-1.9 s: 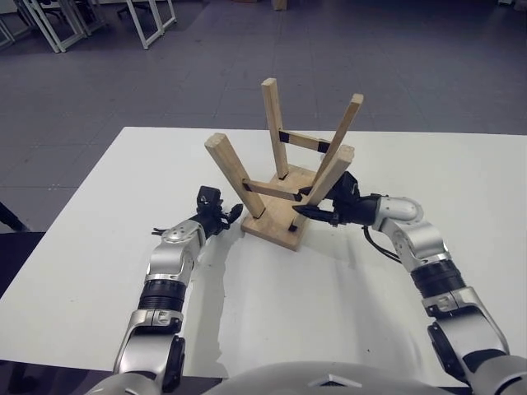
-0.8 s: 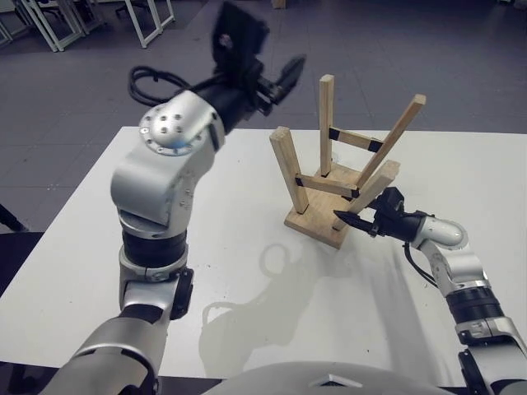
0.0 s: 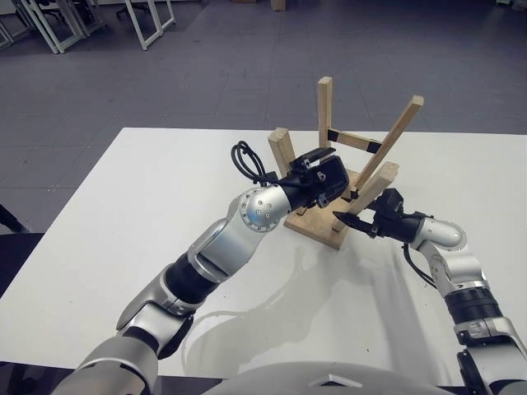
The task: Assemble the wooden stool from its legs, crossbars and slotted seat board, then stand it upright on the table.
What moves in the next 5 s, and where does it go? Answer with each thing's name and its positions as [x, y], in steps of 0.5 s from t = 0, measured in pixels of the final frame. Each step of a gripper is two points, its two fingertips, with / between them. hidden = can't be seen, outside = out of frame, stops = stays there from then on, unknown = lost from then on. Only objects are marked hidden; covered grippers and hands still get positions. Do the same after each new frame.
wooden stool: [337, 174] [340, 180] [342, 183] [333, 186] [328, 188] [328, 189] [327, 190] [327, 191] [324, 188] [319, 184] [319, 180]
left gripper: [335, 149]/[348, 182] [335, 149]/[348, 184] [327, 138]/[344, 171] [320, 92]/[342, 129] [316, 114]/[333, 153] [309, 156]/[323, 190] [315, 164]/[329, 197] [330, 166]/[342, 200] [265, 140]/[288, 170] [146, 94]/[189, 119] [228, 137]/[253, 161]
right gripper: [343, 197]/[333, 212] [348, 202]/[336, 218] [351, 206]/[338, 223] [344, 211]/[330, 231] [346, 200]/[333, 227] [354, 193]/[344, 218] [357, 195]/[347, 216] [357, 197]/[348, 218] [355, 195]/[346, 217] [350, 192]/[343, 214] [351, 186]/[345, 209]

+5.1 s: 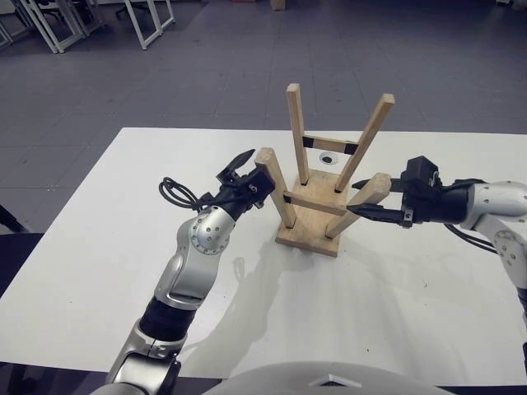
wooden stool: [319, 179] [322, 178] [320, 179] [320, 178] [333, 177] [339, 176] [338, 174] [337, 175] [328, 180] [322, 183] [322, 183]
left gripper: [254, 150]/[273, 174] [238, 176]/[258, 197] [239, 180]/[259, 200] [242, 189]/[261, 209] [272, 205]/[289, 225] [279, 187]/[299, 208] [240, 166]/[264, 184] [201, 155]/[229, 169] [179, 152]/[210, 162] [171, 136]/[198, 155] [214, 148]/[232, 176]
right gripper: [352, 185]/[346, 207] [367, 160]/[360, 186] [345, 148]/[339, 174] [375, 98]/[365, 115] [401, 141]/[391, 154] [387, 213]/[380, 232] [381, 231]/[376, 254] [376, 192]/[366, 212] [369, 190]/[363, 213] [395, 198]/[397, 222] [395, 179]/[399, 201]

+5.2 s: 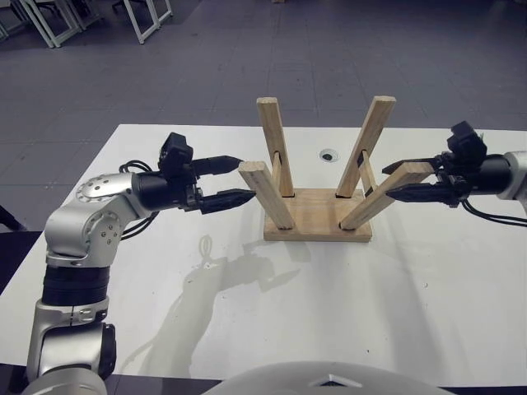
wooden stool: [322, 183] [324, 183] [293, 219] [284, 211] [280, 208] [279, 208] [283, 207] [289, 193] [296, 170] [285, 125] [265, 111]
left gripper: [244, 162]/[256, 193] [264, 174]/[270, 193] [259, 144]/[252, 150] [234, 128]/[235, 145] [205, 125]/[204, 141] [204, 195]/[210, 210] [219, 234]/[229, 250] [222, 209]/[231, 221] [220, 171]/[226, 177] [218, 107]/[222, 99] [198, 89]/[198, 75]
right gripper: [382, 170]/[385, 193] [379, 179]/[381, 193] [344, 162]/[341, 156] [341, 158]/[340, 140] [360, 163]/[360, 147] [379, 203]/[381, 216] [354, 230]/[358, 261] [360, 208]/[359, 232] [382, 172]/[377, 180] [358, 101]/[355, 93] [332, 93]/[330, 80]

